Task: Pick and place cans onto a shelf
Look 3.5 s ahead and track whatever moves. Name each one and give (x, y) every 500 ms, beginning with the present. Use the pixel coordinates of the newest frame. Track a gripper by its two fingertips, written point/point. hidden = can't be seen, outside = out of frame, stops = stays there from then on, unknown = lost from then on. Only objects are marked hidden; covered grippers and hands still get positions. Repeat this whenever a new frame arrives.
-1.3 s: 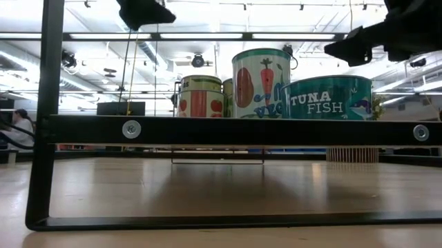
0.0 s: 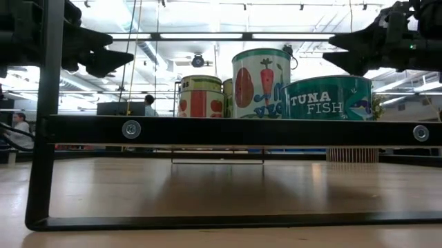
robot's left gripper: (133, 56)/(112, 38) (129, 43)/(102, 24) (113, 24)/outside stops
robot's right gripper: (327, 42)/(321, 56) (341, 26)/(334, 43) (345, 17)/(336, 39) stops

